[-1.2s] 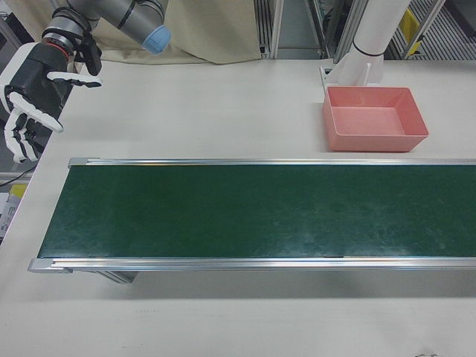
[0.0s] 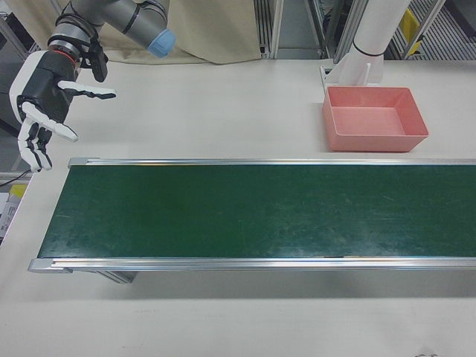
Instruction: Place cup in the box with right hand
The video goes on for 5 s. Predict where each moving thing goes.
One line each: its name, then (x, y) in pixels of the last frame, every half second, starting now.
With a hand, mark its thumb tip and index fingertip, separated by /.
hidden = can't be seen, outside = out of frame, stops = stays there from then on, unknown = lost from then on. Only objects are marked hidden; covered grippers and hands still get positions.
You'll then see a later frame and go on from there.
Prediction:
blue plastic cup: hidden hidden hidden hidden hidden (463, 200) (426, 198) (389, 197) (349, 197) (307, 196) (265, 196)
robot hand: (115, 94)/(77, 139) (164, 118)/(133, 170) (213, 142)/(189, 200) (247, 159)/(228, 220) (262, 166)/(245, 225) (273, 170)/(259, 229) (279, 169)/(267, 228) (283, 169)/(273, 227) (285, 174)/(275, 226) (284, 176)/(273, 225) (282, 177)/(271, 224)

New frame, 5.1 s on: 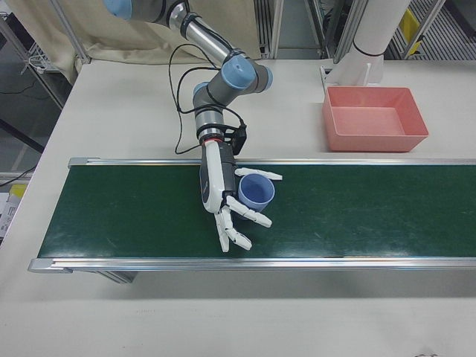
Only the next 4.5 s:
blue plastic cup: (255, 196) (272, 162) (289, 127) (324, 106) (361, 86) (367, 86) (381, 101) (396, 118) (399, 122) (399, 122)
robot hand: (282, 178)/(271, 224) (297, 148)/(290, 189) (312, 118)/(310, 155) (342, 96)/(345, 128) (374, 75)/(383, 102) (381, 71)/(390, 103) (373, 56)/(384, 97) (363, 38)/(378, 90) (289, 57)/(289, 115) (199, 86)/(178, 149)

